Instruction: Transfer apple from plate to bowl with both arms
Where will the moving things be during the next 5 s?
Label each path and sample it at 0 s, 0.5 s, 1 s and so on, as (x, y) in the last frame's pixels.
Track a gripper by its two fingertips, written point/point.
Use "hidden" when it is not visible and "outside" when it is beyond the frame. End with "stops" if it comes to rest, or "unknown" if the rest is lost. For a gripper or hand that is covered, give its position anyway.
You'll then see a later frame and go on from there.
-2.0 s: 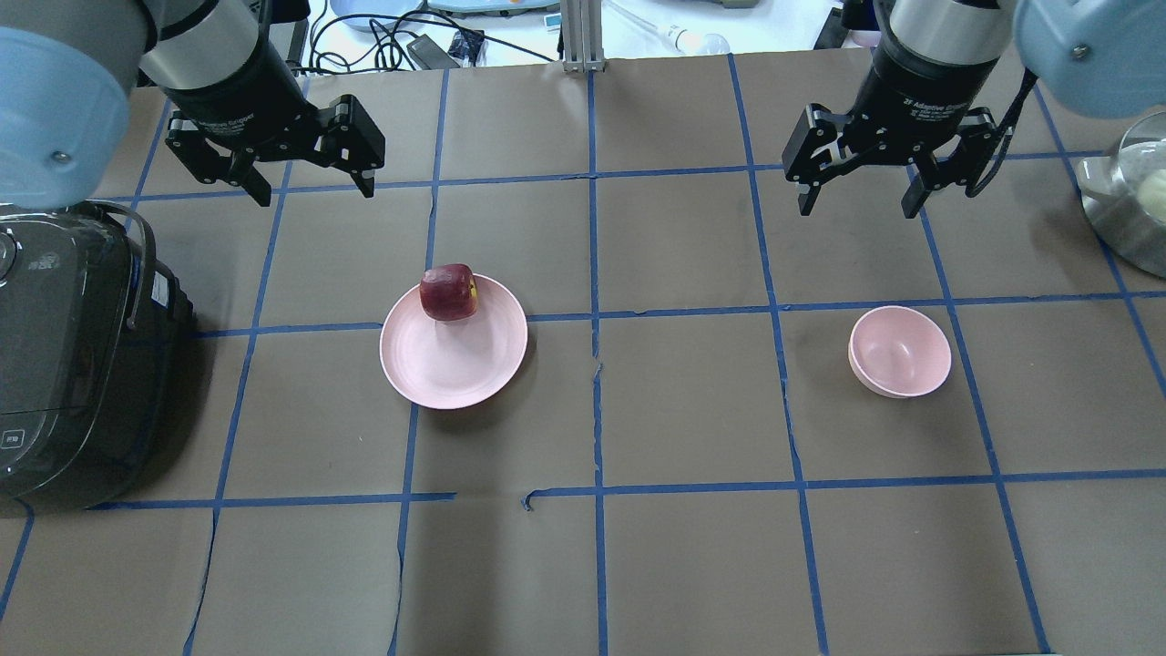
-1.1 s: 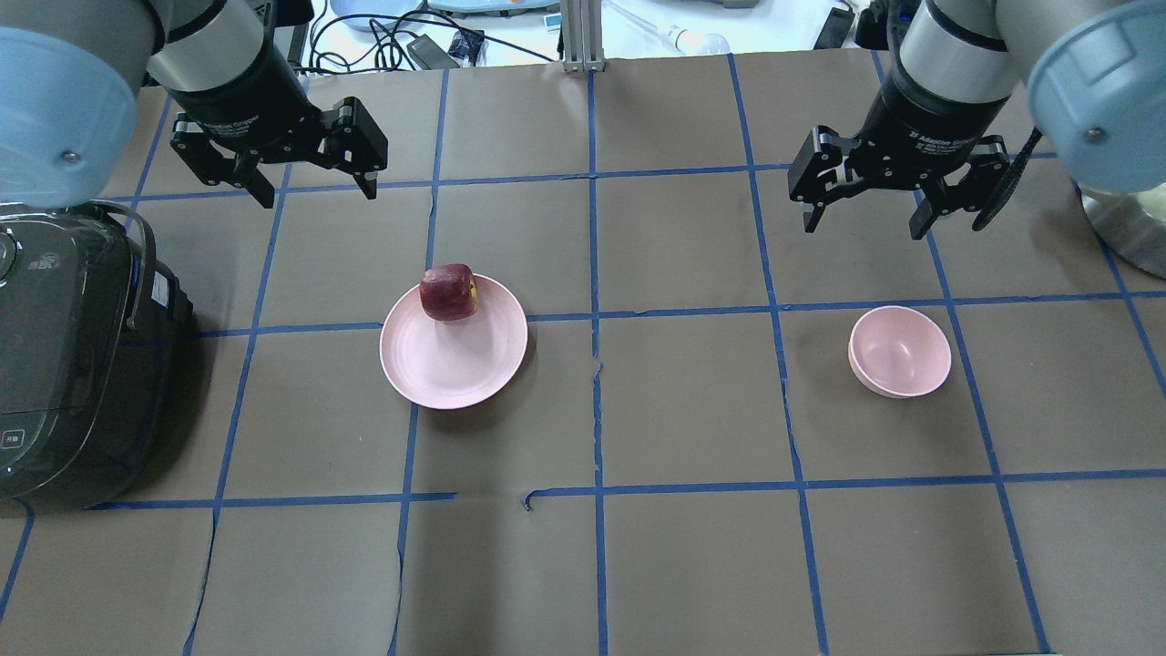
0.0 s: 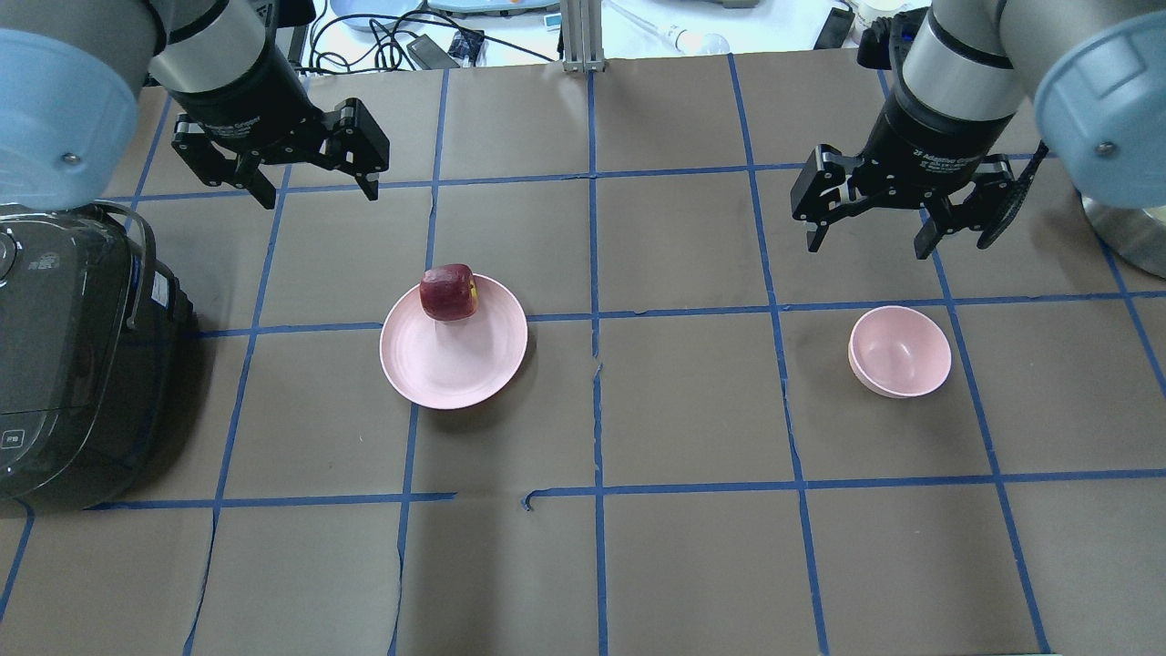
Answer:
dark red apple: (448, 292) (448, 292) (448, 292) (448, 292) (448, 292) (448, 292) (448, 292) (448, 292) (448, 292) (446, 289) (434, 272)
small pink bowl: (900, 352) (900, 352) (900, 352) (900, 352) (900, 352) (900, 352) (900, 352) (873, 347) (845, 343) (806, 341) (696, 354)
robot's left gripper: (277, 202)/(371, 192) (277, 201)/(370, 192) (277, 202)/(370, 193) (272, 202)/(365, 194) (284, 200)/(375, 189) (329, 227)/(409, 218) (379, 267)/(448, 260) (400, 281)/(464, 274) (419, 301)/(481, 295) (430, 297)/(477, 293) (412, 275)/(461, 273)
robot's right gripper: (815, 244)/(914, 251) (817, 245)/(915, 251) (835, 243)/(934, 247) (905, 248)/(996, 247) (939, 309)/(1017, 311) (945, 357)/(1013, 359) (935, 364)/(998, 368) (931, 371)/(979, 373) (948, 376)/(951, 376) (841, 354)/(844, 355) (739, 372)/(742, 373)

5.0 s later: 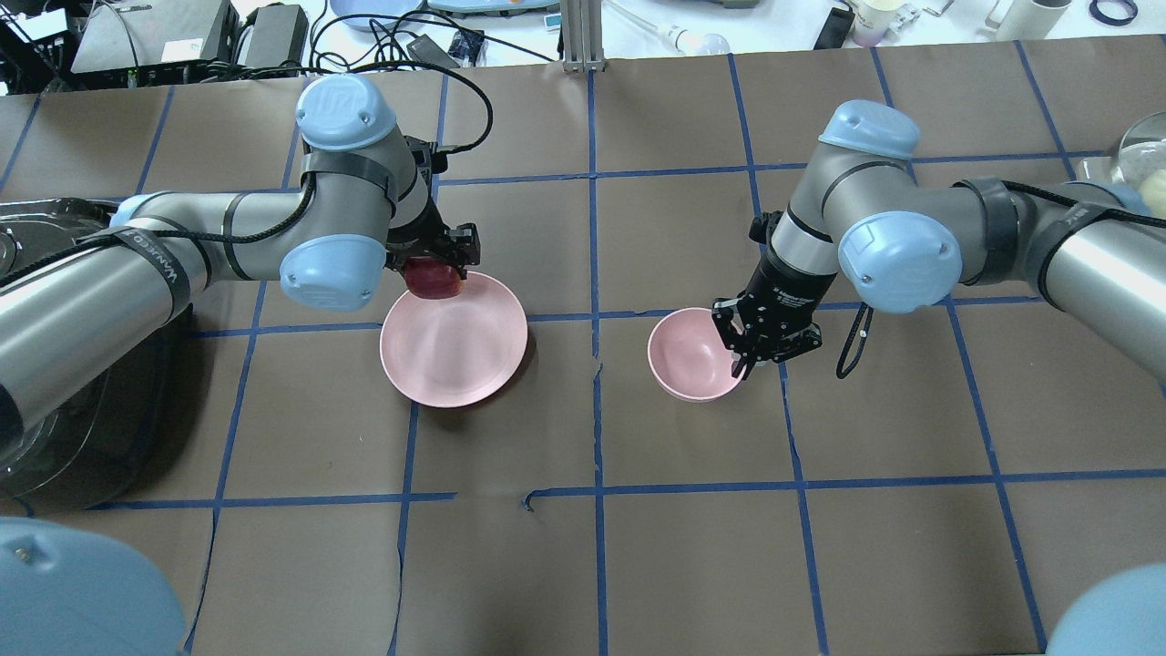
dark red apple: (434, 272) (424, 259) (412, 239) (423, 241) (434, 242) (550, 279) (610, 315) (660, 346) (678, 366) stops
robot's left gripper: (412, 275)/(461, 273) (398, 257)/(448, 253) (390, 244)/(442, 240) (385, 239)/(438, 235) (413, 246)/(467, 241) (524, 281)/(579, 271) (596, 331)/(651, 321) (630, 351)/(683, 340) (641, 365)/(694, 353) (633, 356)/(704, 342) (557, 290)/(631, 279)
robot's right gripper: (739, 372)/(742, 373) (731, 379)/(734, 380) (723, 382)/(726, 383) (711, 361)/(743, 372) (751, 258)/(830, 278) (807, 210)/(901, 224) (818, 199)/(915, 213) stops

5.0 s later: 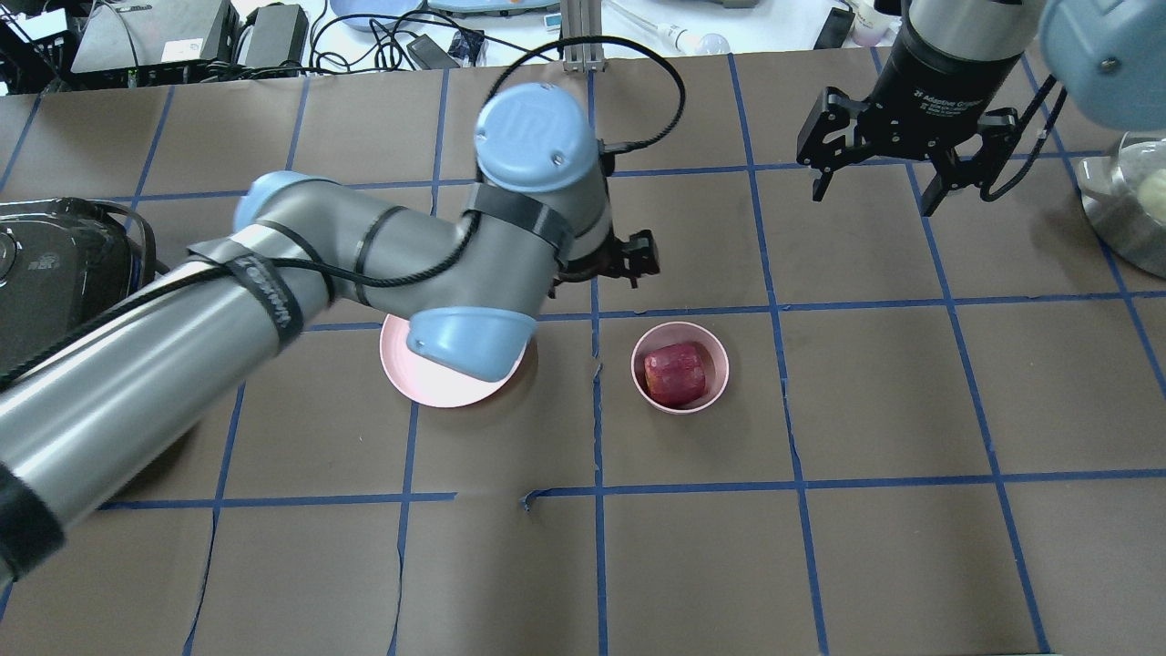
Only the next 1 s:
robot's left gripper: (557, 290)/(631, 279) (377, 237)/(457, 228) (275, 205)/(367, 197)

